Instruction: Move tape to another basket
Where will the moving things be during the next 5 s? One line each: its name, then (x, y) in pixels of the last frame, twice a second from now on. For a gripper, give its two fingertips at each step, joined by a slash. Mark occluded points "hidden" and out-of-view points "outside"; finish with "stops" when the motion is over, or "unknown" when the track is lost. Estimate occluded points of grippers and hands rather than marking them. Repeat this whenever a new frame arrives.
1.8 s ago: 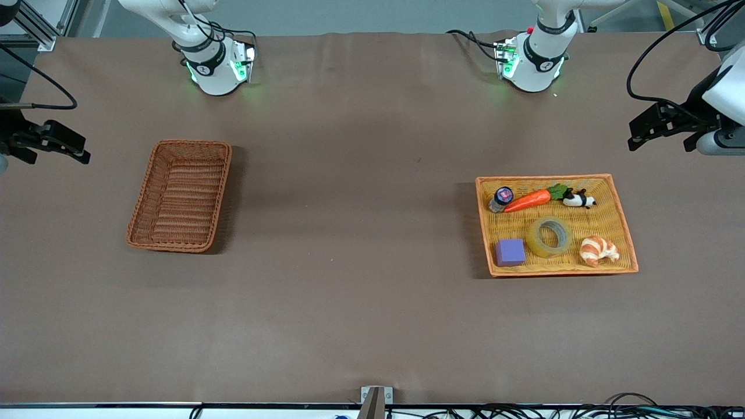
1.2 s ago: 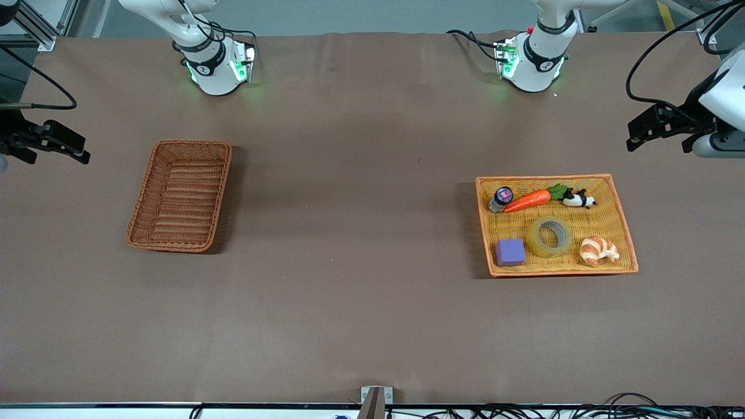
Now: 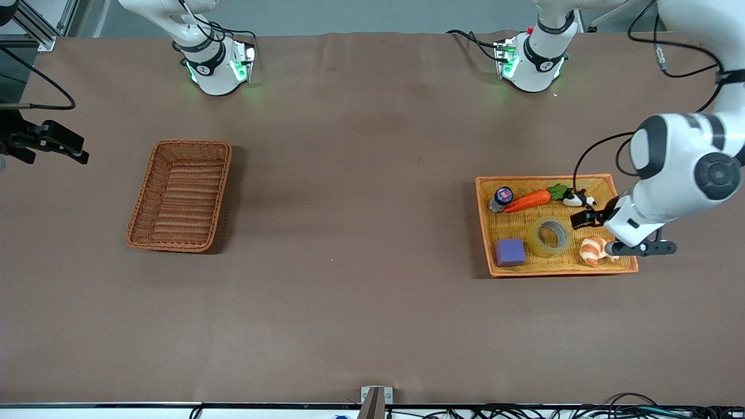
yellowish tape roll: (549, 236) (550, 236) (553, 233) (556, 231) (523, 225) (443, 215) (368, 206) (338, 206) stops
robot's left gripper: (576, 226)/(611, 225) (555, 237)/(586, 236) (557, 236)/(572, 235) (567, 235)/(574, 235) (548, 222)/(557, 223) (453, 214)/(461, 213) (376, 201)/(383, 200) (345, 206)/(354, 206) (345, 212)/(374, 209) (431, 224)/(471, 217) (509, 216)/(553, 211)
robot's right gripper: (36, 159)/(85, 160) (36, 159)/(85, 160) (36, 159)/(85, 160) (36, 159)/(85, 160) (36, 159)/(85, 160) (35, 159)/(85, 160) (35, 159)/(85, 160) (35, 159)/(85, 160) (36, 159)/(85, 160) (94, 176)/(142, 172) (235, 200)/(274, 196)

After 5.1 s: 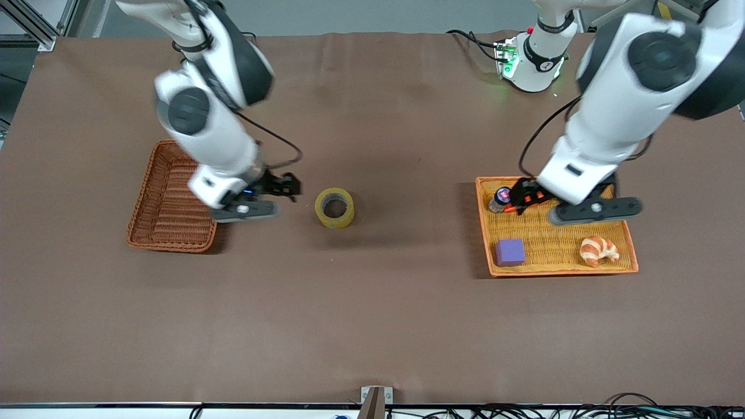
yellowish tape roll: (335, 207) (335, 207) (335, 207) (335, 207) (323, 209) (259, 206) (184, 195) (175, 188) (187, 189) stops
robot's left gripper: (518, 212)/(563, 208) (585, 179)/(633, 178) (615, 161)/(664, 160) (623, 161)/(673, 162) (626, 163)/(675, 163) (623, 167)/(672, 168) (625, 167)/(673, 168) (626, 167)/(675, 168) (628, 166)/(677, 167) (637, 166)/(687, 167) (636, 168)/(686, 168)
robot's right gripper: (254, 202)/(291, 199) (297, 218)/(328, 211) (306, 213)/(335, 204) (312, 214)/(331, 209) (311, 213)/(318, 212) (236, 207)/(244, 207) (151, 197)/(160, 196) (161, 190)/(168, 190) (169, 193)/(177, 192) (126, 194)/(159, 191) (63, 188)/(106, 186)

